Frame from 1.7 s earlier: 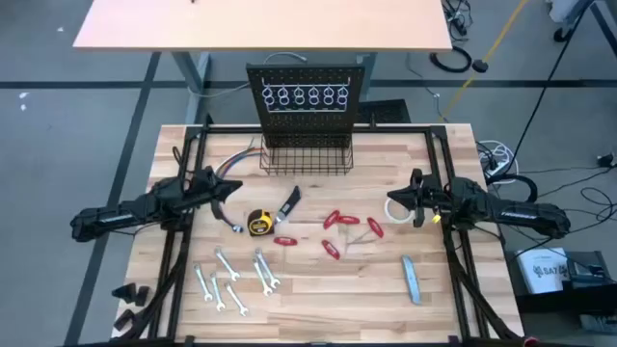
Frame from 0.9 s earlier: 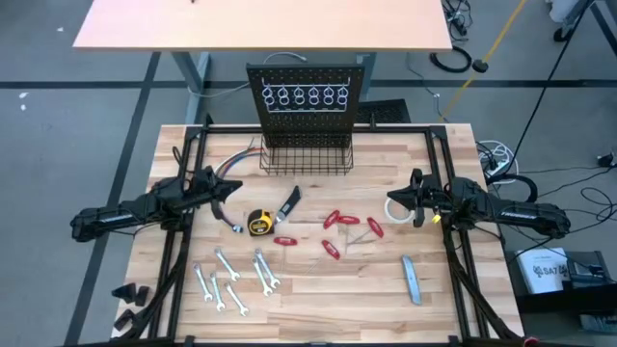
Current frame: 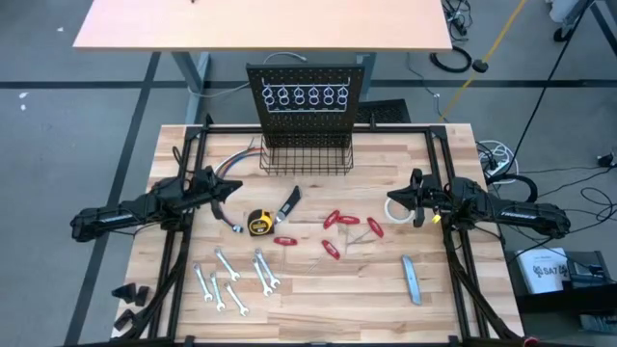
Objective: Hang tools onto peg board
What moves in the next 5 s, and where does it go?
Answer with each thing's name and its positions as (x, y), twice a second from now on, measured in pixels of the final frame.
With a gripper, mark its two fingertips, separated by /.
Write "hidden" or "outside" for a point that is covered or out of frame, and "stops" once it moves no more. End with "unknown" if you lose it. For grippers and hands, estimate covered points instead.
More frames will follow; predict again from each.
robot's left gripper: (243, 183)/(243, 184) (243, 183)/(243, 184) (243, 183)/(243, 184) (243, 183)/(243, 184) (243, 183)/(243, 184) (243, 183)/(243, 184) (242, 181)/(243, 183) (239, 176)/(239, 178) (229, 173)/(229, 179) (248, 173)/(247, 189) (269, 185)/(268, 199)
robot's right gripper: (387, 194)/(387, 194) (387, 194)/(387, 194) (387, 194)/(387, 194) (387, 194)/(387, 194) (387, 194)/(387, 194) (387, 193)/(387, 193) (389, 190)/(389, 190) (395, 189)/(395, 188) (372, 186)/(371, 176) (338, 187)/(339, 176) (331, 196)/(331, 185)

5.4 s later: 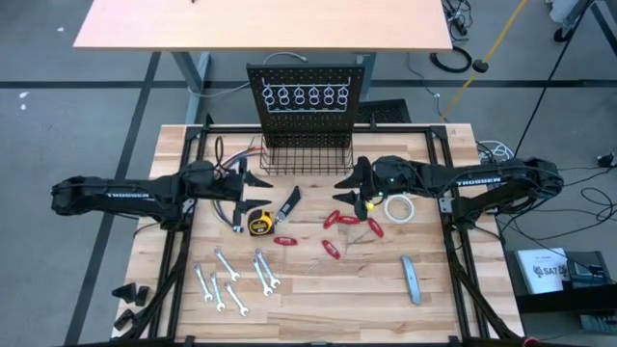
robot's left gripper: (273, 186)/(272, 201) (273, 182)/(272, 198) (273, 184)/(272, 200) (273, 181)/(273, 197) (271, 170)/(272, 185) (280, 174)/(283, 187) (283, 178)/(287, 192) (274, 209)/(276, 223) (257, 239)/(254, 253) (250, 241)/(251, 255) (275, 242)/(277, 254)
robot's right gripper: (332, 196)/(334, 187) (331, 190)/(334, 184) (346, 209)/(351, 206) (348, 220)/(354, 217) (332, 211)/(336, 205) (334, 214)/(338, 208) (338, 216)/(342, 210) (338, 203)/(342, 198) stops

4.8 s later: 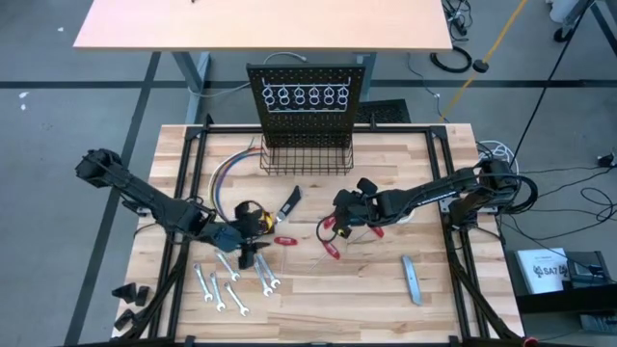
red T-handle hex key: (285, 247) (285, 247) (285, 247) (285, 247) (285, 247) (285, 247) (286, 247) (289, 237) (286, 191) (278, 151) (265, 96)
robot's left gripper: (271, 230)/(272, 245) (276, 250)/(282, 258) (275, 245)/(284, 253) (278, 246)/(288, 252) (279, 249)/(287, 254) (282, 248)/(290, 253) (287, 249)/(289, 251) (299, 244)/(299, 245) (293, 195)/(293, 195) (266, 145)/(266, 145) (266, 91)/(267, 91)
robot's right gripper: (339, 207)/(342, 201) (339, 208)/(342, 202) (341, 213)/(344, 206) (350, 203)/(354, 197) (351, 204)/(356, 199) (351, 204)/(356, 199) (351, 204)/(356, 198) (353, 204)/(357, 199) (364, 198)/(369, 193) (362, 194)/(367, 188) (361, 194)/(366, 188)

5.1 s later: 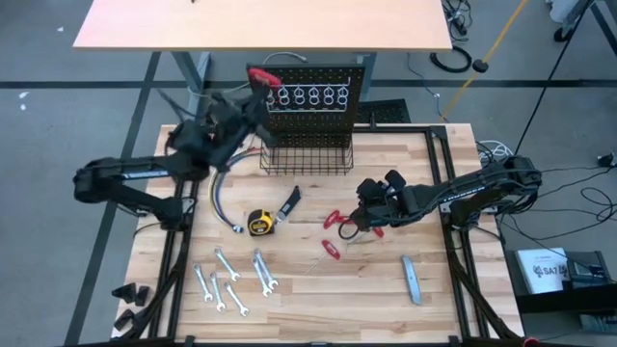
red T-handle hex key: (262, 84) (275, 79) (273, 72) (277, 73) (277, 74) (276, 76) (273, 78) (274, 84) (276, 89) (277, 93) (274, 98)
robot's left gripper: (268, 84)/(269, 84) (281, 80)/(281, 80) (278, 72)/(278, 72) (282, 73)/(282, 73) (282, 75)/(282, 75) (280, 77)/(280, 77) (277, 79)/(277, 79) (284, 83)/(284, 83) (282, 86)/(288, 89) (278, 90)/(286, 94) (274, 94)/(282, 98)

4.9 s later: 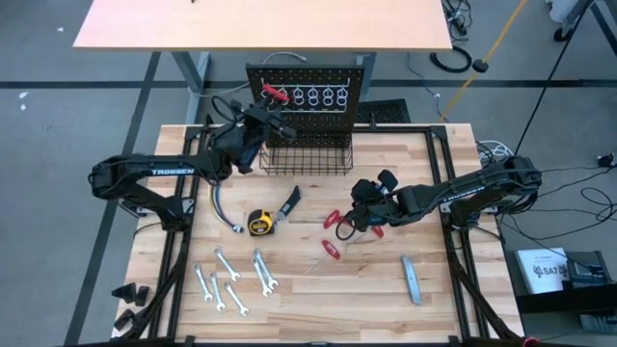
red T-handle hex key: (348, 226) (348, 226) (348, 226) (348, 226) (348, 226) (348, 226) (348, 226) (348, 226) (340, 226) (335, 207) (306, 210)
robot's left gripper: (274, 92)/(281, 96) (278, 101)/(285, 106) (275, 128)/(282, 134) (281, 212)/(281, 220) (301, 240)/(299, 248) (296, 233)/(294, 241) (294, 218)/(293, 227) (294, 216)/(293, 224) (294, 216)/(293, 225) (295, 215)/(294, 224) (297, 211)/(296, 220)
robot's right gripper: (352, 194)/(357, 188) (351, 194)/(356, 188) (351, 195)/(356, 190) (349, 197)/(354, 191) (348, 207)/(353, 202) (345, 231)/(350, 227) (344, 236)/(350, 233) (347, 236)/(350, 234) (347, 232)/(347, 232) (338, 215)/(338, 215) (309, 212)/(309, 211)

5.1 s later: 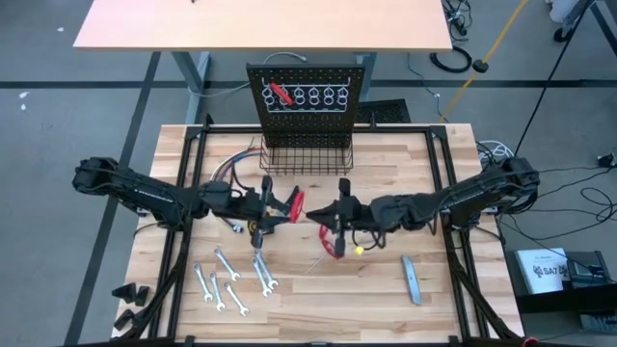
red T-handle hex key: (301, 210) (299, 208) (293, 200) (290, 196) (286, 191) (286, 192) (287, 188) (288, 162) (300, 126) (295, 86) (294, 77)
robot's left gripper: (297, 209)/(295, 218) (293, 199)/(292, 209) (293, 197)/(292, 206) (293, 190)/(293, 199) (294, 189)/(294, 198) (294, 193)/(294, 195) (296, 188)/(296, 188) (296, 157)/(296, 157) (309, 119)/(309, 119) (298, 75)/(298, 75) (302, 74)/(302, 74)
robot's right gripper: (306, 215)/(306, 215) (304, 210)/(304, 210) (297, 202)/(297, 202) (294, 199)/(294, 199) (291, 194)/(291, 194) (291, 194)/(291, 194) (293, 190)/(294, 186) (329, 195)/(332, 186) (344, 190)/(347, 181) stops

